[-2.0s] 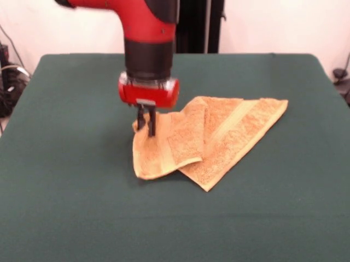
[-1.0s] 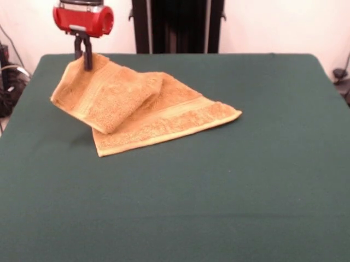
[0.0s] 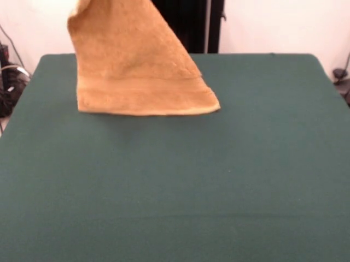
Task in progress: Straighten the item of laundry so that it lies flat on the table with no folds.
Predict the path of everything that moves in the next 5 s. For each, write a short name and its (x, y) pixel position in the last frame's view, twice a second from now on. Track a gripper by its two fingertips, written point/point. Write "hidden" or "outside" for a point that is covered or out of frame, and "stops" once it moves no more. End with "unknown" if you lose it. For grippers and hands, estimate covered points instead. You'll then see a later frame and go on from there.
orange towel: (137, 58) (138, 33) (147, 28) (161, 65) (170, 88) (174, 96) (180, 100) (190, 103) (202, 111) (209, 153) (211, 179)
gripper: outside outside outside outside (167, 48)/(166, 48) (182, 83)/(182, 83) (211, 88)/(211, 88) (228, 75)/(228, 75) (238, 76)/(238, 76) (248, 92)/(225, 92) (254, 101)/(225, 100)

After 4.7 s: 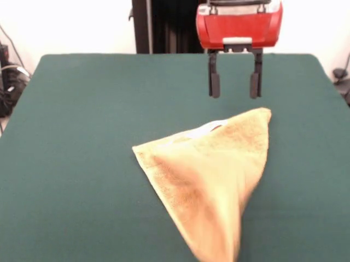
gripper: (252, 96)/(222, 95) (258, 101)/(228, 100) (267, 102)/(237, 102) (255, 120)/(228, 119) (241, 130)/(216, 129) (223, 133)/(200, 131) (182, 137)/(159, 134) (166, 146)/(144, 143) (179, 152)/(159, 149) stops

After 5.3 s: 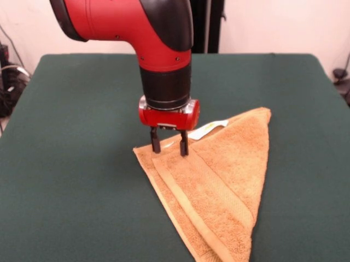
gripper: (182, 154)/(162, 152) (173, 147)/(152, 144) (172, 152)/(151, 150) (177, 159)/(157, 157) (177, 159)/(157, 156) (166, 155)/(154, 154) (157, 152)/(157, 152) (158, 152)/(155, 151) (161, 150)/(142, 147) (139, 142)/(120, 139) (138, 145)/(120, 141)

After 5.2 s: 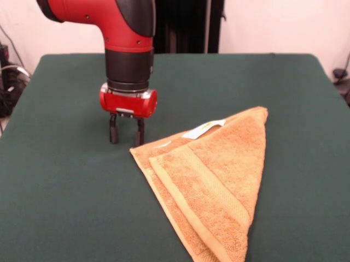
gripper: (138, 145)/(120, 141) (141, 144)/(123, 140) (161, 133)/(141, 130) (163, 133)/(144, 130) (166, 140)/(148, 137) (167, 143)/(148, 140) (164, 144)/(154, 142) (158, 143)/(158, 143) (156, 138)/(156, 138) (146, 116)/(146, 116) (143, 100)/(143, 100)

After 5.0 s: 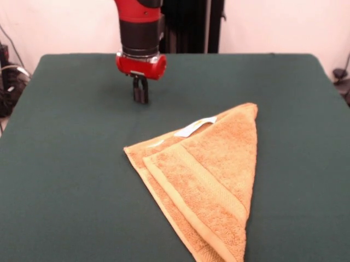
orange towel: (203, 176) (203, 176) (203, 176) (203, 176) (203, 176) (203, 176) (203, 176) (203, 176) (202, 176) (200, 175) (197, 172)
gripper: (144, 102)/(143, 102) (160, 104)/(144, 101) (166, 101)/(149, 97) (170, 94)/(152, 90) (159, 114)/(139, 109) (151, 134)/(131, 129) (155, 146)/(136, 141) (158, 152)/(140, 147) (154, 151)/(144, 148) (149, 150)/(149, 150) (147, 141)/(147, 141)

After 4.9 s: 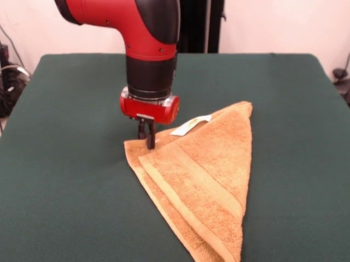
orange towel: (200, 174) (184, 163) (156, 140) (156, 137) (150, 130) (135, 113) (132, 113) stops
gripper: (148, 147)/(148, 147) (140, 124)/(140, 124) (126, 106)/(126, 106) (126, 107)/(126, 107) (125, 98)/(125, 98) (108, 71)/(108, 71) (113, 68)/(100, 63) (123, 67)/(109, 62) (138, 69)/(123, 64) (135, 75)/(118, 71) (125, 85)/(108, 80)

